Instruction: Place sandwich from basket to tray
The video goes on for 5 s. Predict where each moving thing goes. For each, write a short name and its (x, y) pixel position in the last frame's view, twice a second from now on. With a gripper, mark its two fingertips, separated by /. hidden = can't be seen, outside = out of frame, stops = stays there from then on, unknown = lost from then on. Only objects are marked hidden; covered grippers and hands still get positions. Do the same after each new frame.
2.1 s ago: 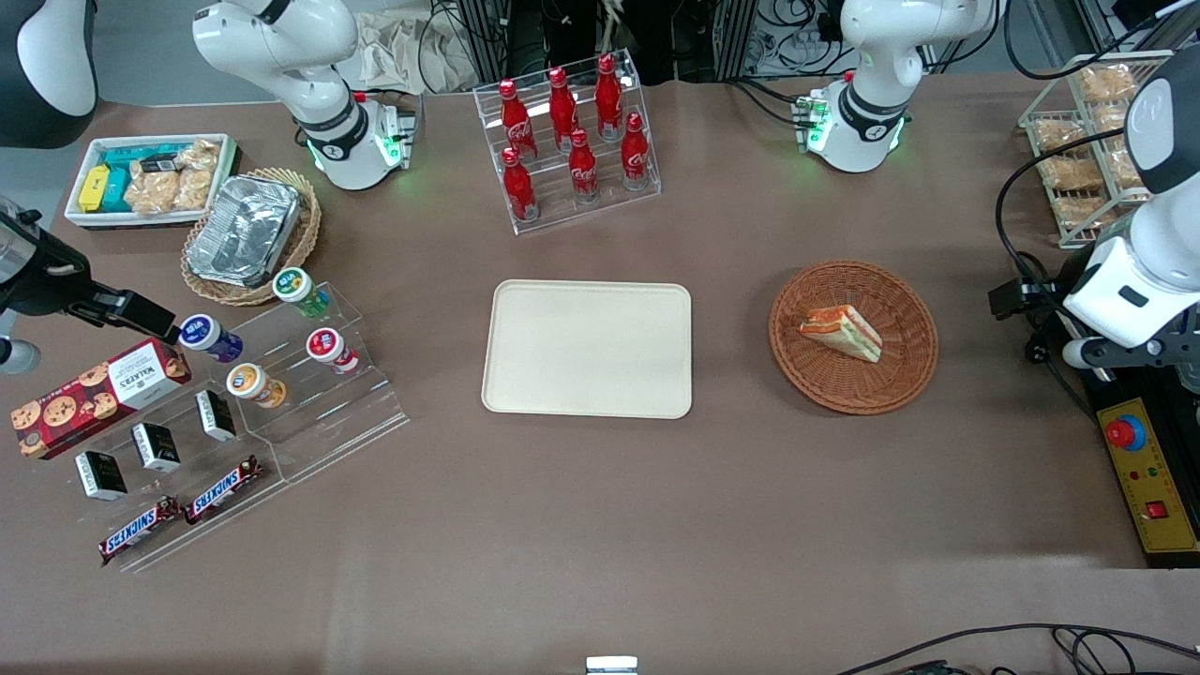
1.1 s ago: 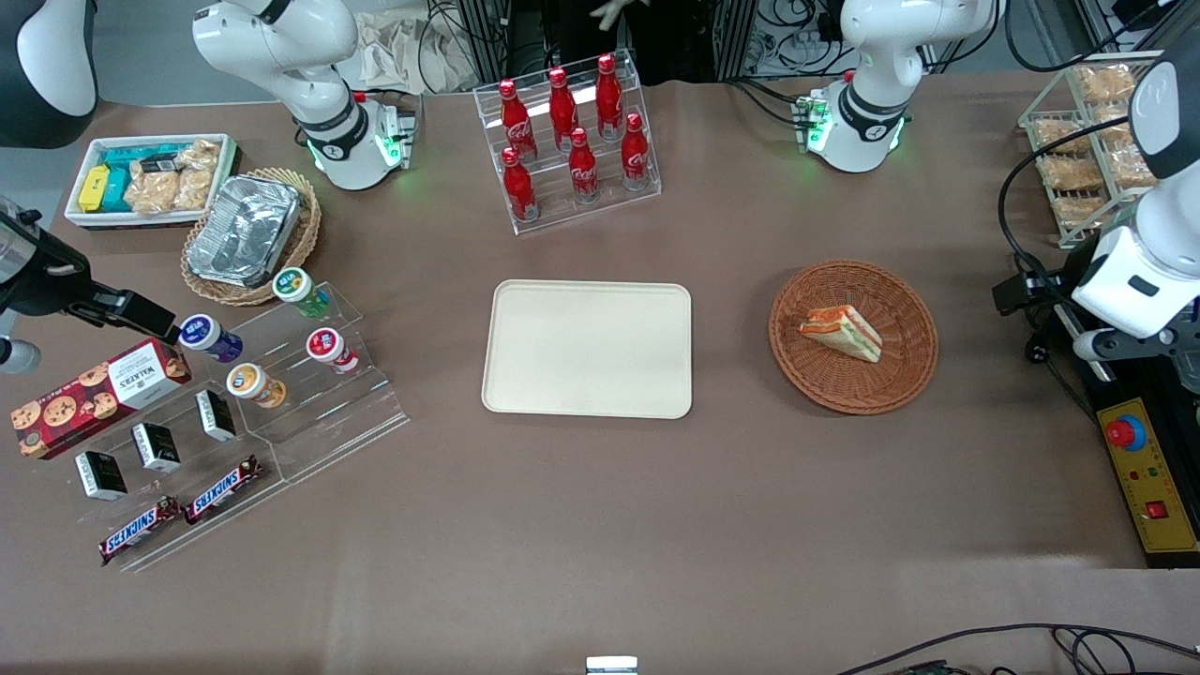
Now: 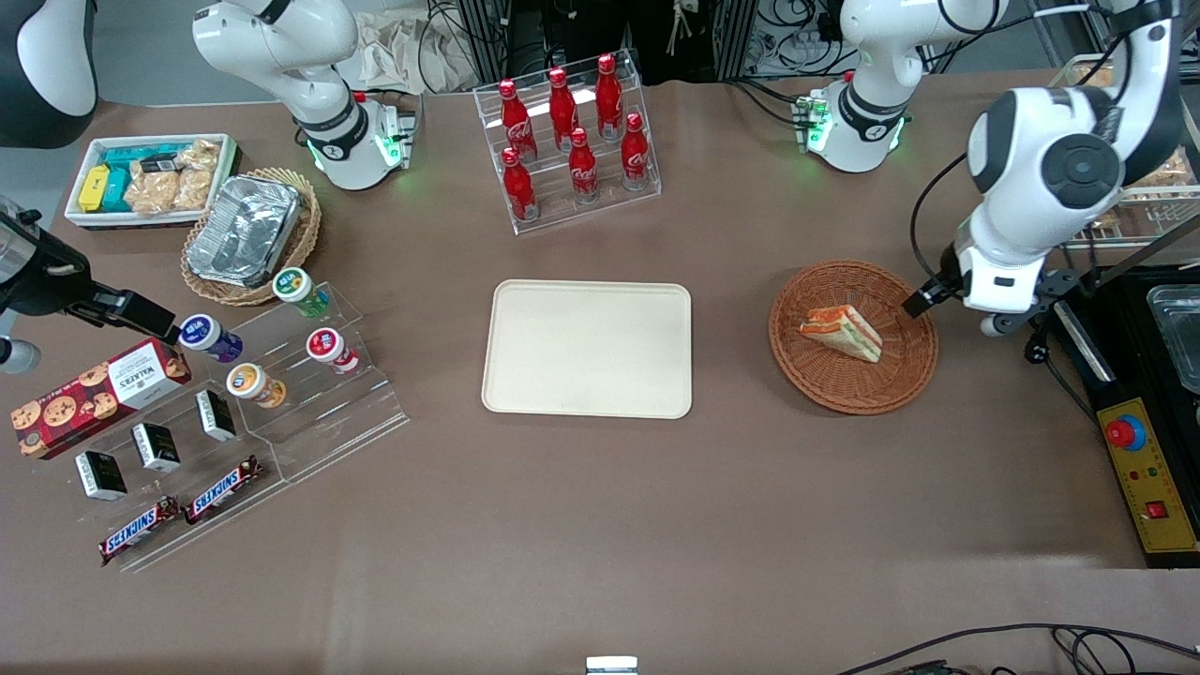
wrapped triangular sandwich: (844, 332) (844, 332) (844, 332) (844, 332) (844, 332) (866, 334) (901, 319) (905, 296) (830, 293) (741, 311) (679, 328)
gripper: (916, 310)/(961, 277) (883, 324)/(914, 285) (851, 345)/(865, 301) (842, 346)/(857, 302) (845, 342)/(850, 322) (873, 341)/(879, 326) (917, 306)/(926, 297) (924, 293)/(934, 284) (839, 278)/(850, 271) (737, 293)/(746, 289) (669, 314)/(677, 311)

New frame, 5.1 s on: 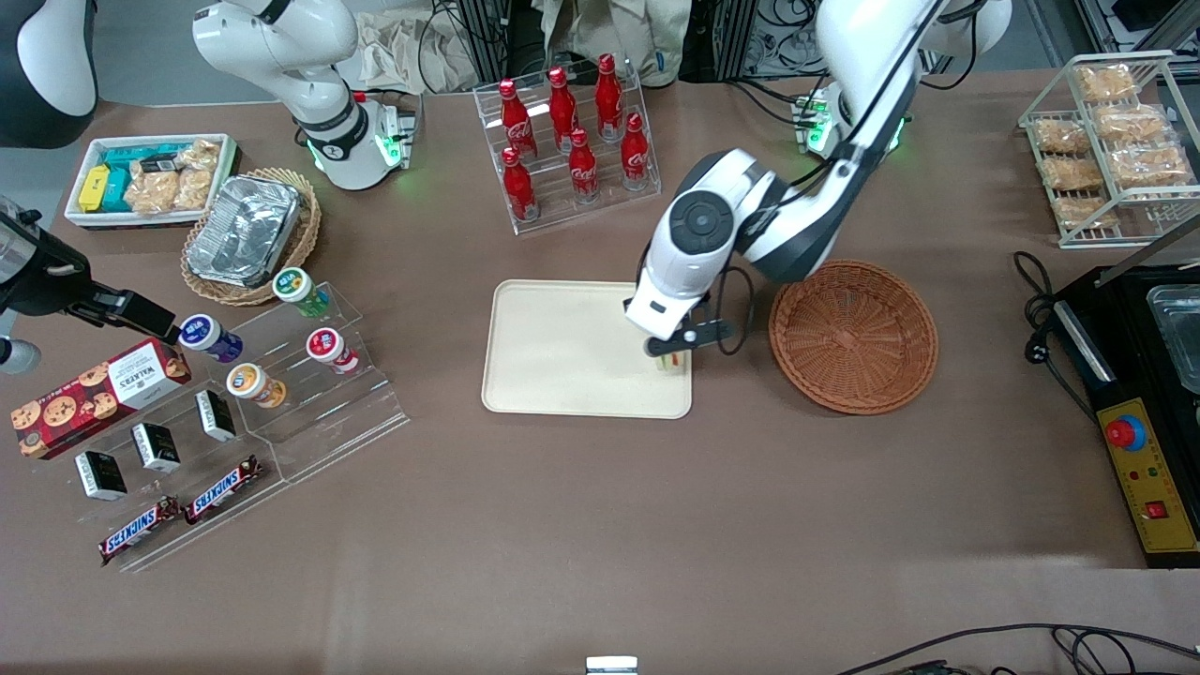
gripper: (656, 319)/(665, 317) (655, 336)/(673, 333) (707, 345)/(758, 331) (837, 346)/(892, 323) (964, 302)/(1030, 278) (1009, 281)/(1084, 265) (1010, 278)/(1087, 264) (1011, 279)/(1086, 265) (1027, 279)/(1098, 266) (1042, 256)/(1109, 247) (982, 245)/(1052, 239)

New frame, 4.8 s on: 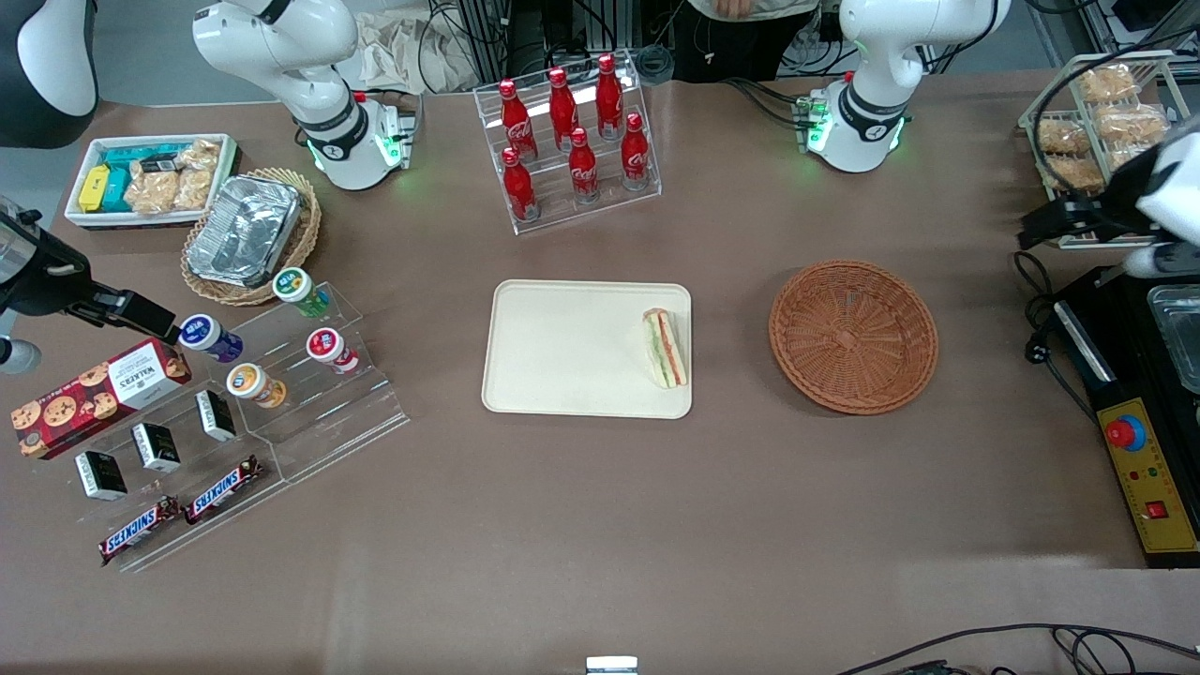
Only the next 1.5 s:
gripper: (1022, 244)/(1091, 237) (989, 245)/(1058, 239) stops

